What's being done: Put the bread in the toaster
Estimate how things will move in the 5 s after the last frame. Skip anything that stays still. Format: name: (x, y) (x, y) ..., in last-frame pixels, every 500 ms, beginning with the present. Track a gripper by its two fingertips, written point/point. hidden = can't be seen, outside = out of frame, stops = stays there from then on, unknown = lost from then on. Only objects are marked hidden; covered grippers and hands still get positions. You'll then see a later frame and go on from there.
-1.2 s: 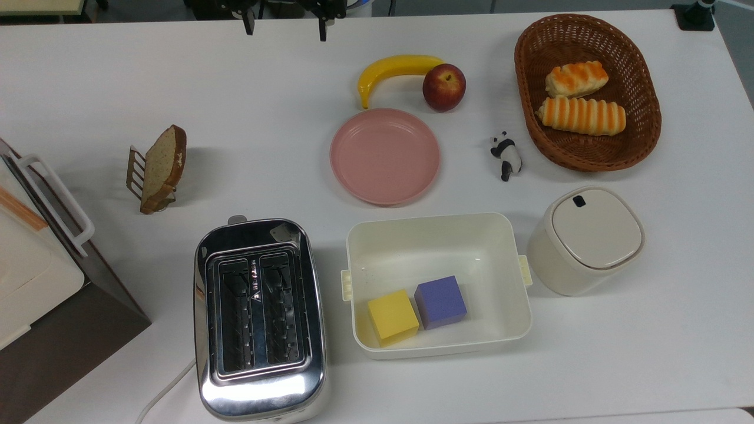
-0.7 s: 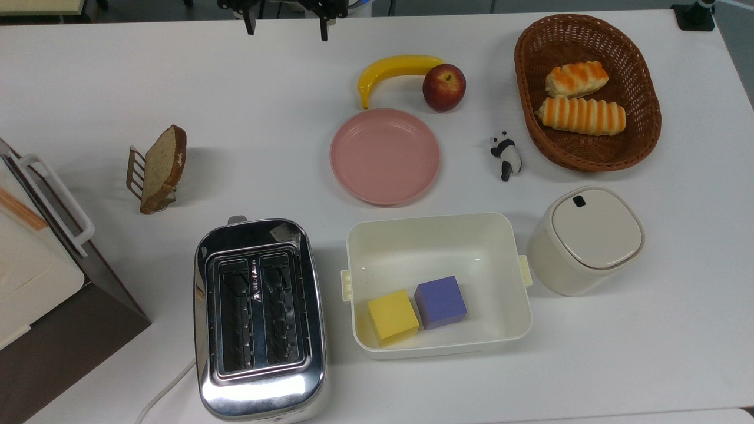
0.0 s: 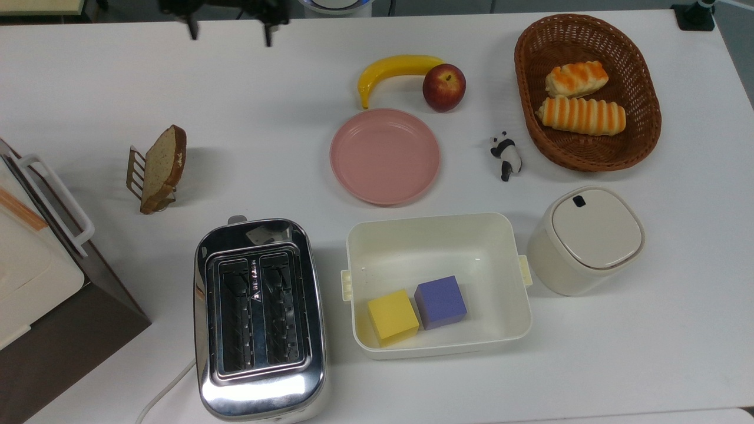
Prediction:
slice of brown bread: (164, 168) (164, 168) (164, 168) (164, 168) (163, 170) (160, 172) (153, 172) (143, 169) (148, 163) (173, 182) (227, 233)
gripper: (201, 34)/(268, 41) (162, 82)/(227, 91) (146, 113)/(206, 121) (146, 136)/(188, 139) (149, 137)/(187, 139) (157, 140)/(184, 142) (164, 141)/(170, 141) (144, 129)/(150, 129) (148, 109)/(155, 109) (173, 121)/(181, 121) (231, 172)/(239, 172)

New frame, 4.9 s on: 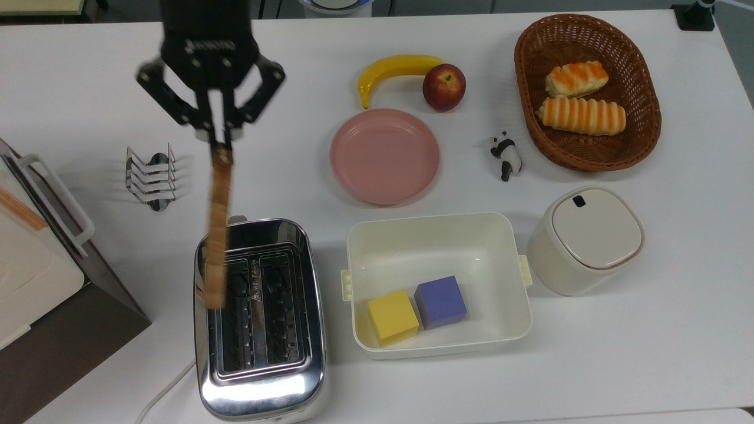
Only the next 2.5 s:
slice of brown bread: (218, 226) (253, 255) (273, 273) (279, 281) (285, 309) (286, 309)
gripper: (216, 162)/(224, 161) (263, 190)/(270, 190) (275, 222)/(282, 222) (276, 225)/(286, 224) (265, 220)/(319, 217) (281, 172)/(352, 171)

